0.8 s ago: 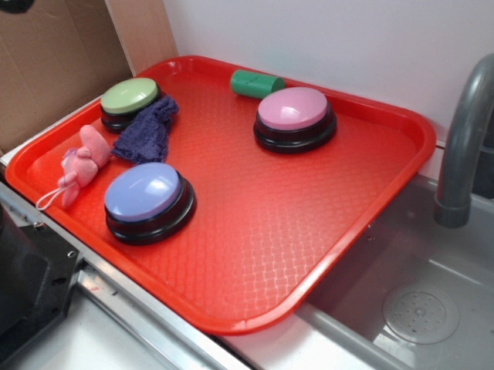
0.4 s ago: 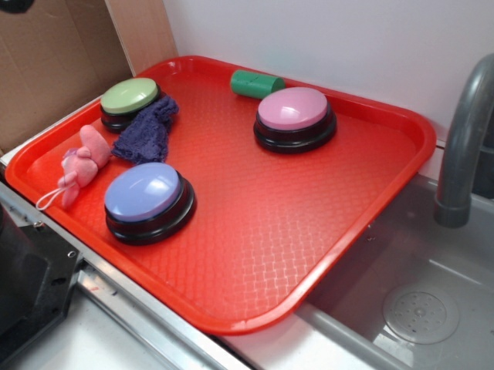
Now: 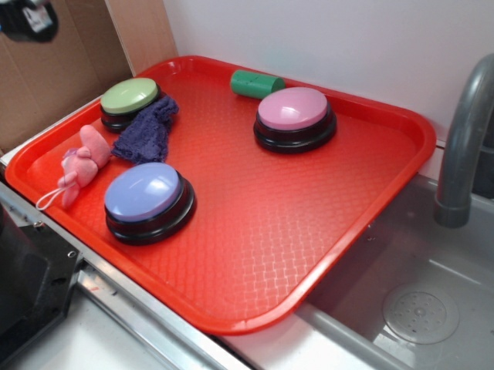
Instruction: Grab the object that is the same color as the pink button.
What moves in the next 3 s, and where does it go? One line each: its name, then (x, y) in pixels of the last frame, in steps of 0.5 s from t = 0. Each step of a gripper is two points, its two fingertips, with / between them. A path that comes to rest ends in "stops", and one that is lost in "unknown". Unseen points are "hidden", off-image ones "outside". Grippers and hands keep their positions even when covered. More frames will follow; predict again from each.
pink plush bunny: (83, 163) (83, 163) (81, 164) (77, 168) (74, 143) (82, 100) (109, 51)
robot's right gripper: outside/(45, 41) (15, 90)/(72, 83) (46, 149)/(103, 144) (52, 177)/(106, 170) (57, 177)/(97, 171) (74, 111)/(115, 109) (145, 52)/(181, 50)

